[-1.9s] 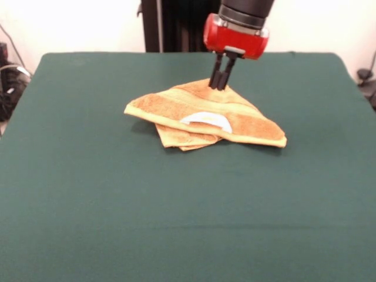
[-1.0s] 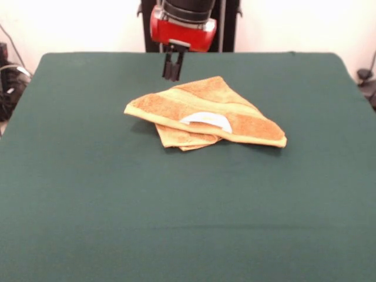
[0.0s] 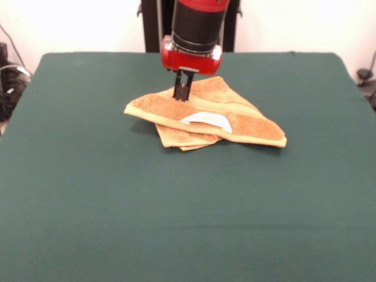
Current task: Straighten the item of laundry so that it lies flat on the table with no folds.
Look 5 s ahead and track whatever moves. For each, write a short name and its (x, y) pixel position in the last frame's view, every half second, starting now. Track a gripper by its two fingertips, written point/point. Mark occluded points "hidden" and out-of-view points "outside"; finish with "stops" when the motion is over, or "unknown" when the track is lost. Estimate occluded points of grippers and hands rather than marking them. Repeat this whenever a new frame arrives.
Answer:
gripper: (183, 97)/(183, 97) (184, 120)/(184, 120) (182, 142)/(182, 142) (182, 142)/(182, 142) (182, 142)/(182, 142) (182, 142)/(182, 142) (182, 142)/(182, 142) (181, 142)/(179, 142) (181, 142)/(175, 141) (181, 143)/(171, 141) (181, 143)/(168, 140)

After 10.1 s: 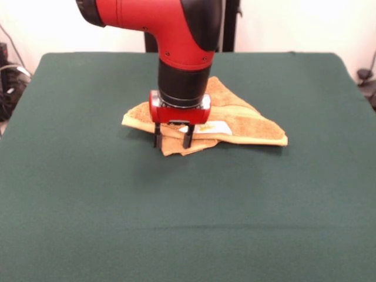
orange towel: (204, 118) (203, 119) (203, 119) (203, 118) (204, 115) (206, 112) (211, 107) (215, 103) (198, 110) (190, 115) (198, 131)
gripper: (186, 148)/(165, 147) (187, 148)/(175, 148) (182, 149)/(182, 149) (182, 148)/(182, 148) (183, 134)/(183, 134) (194, 110)/(194, 110) (214, 90)/(214, 90) (224, 67)/(224, 67) (200, 53)/(200, 53) (188, 44)/(188, 44) (204, 58)/(204, 58)

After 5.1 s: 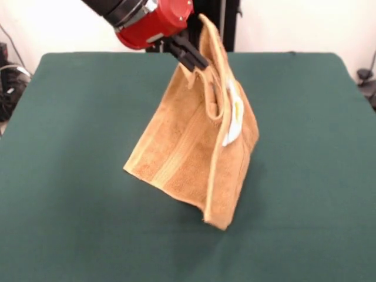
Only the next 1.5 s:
orange towel: (200, 134) (208, 147) (228, 167) (251, 186)
gripper: (206, 65)/(206, 65) (221, 77)/(221, 77) (251, 97)/(251, 97) (275, 86)/(275, 86)

